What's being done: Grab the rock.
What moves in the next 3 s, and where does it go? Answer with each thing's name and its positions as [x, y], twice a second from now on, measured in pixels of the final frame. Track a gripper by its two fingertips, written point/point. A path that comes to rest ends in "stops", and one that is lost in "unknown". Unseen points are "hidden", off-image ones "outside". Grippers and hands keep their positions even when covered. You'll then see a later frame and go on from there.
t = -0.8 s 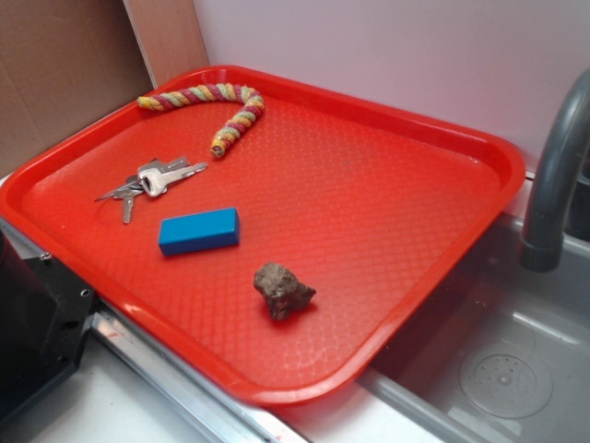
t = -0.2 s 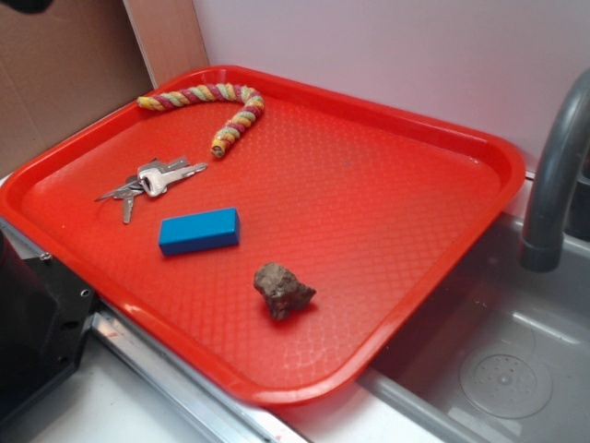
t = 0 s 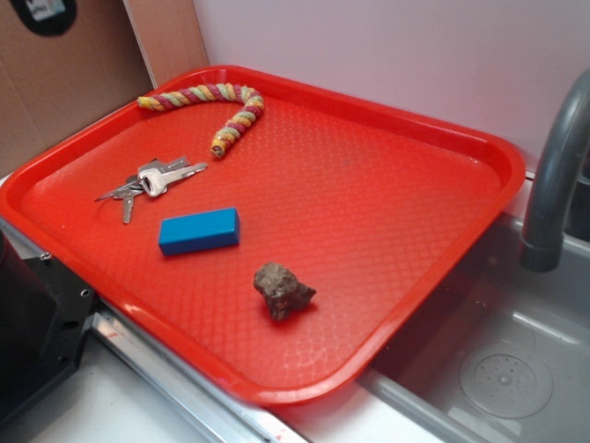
robot's right gripper: outside/[70, 15] [187, 28]/[163, 84] [281, 112]/[226, 181] [309, 201]/[250, 264] [318, 269]/[263, 327] [326, 295]/[279, 343] [308, 284]/[268, 328]

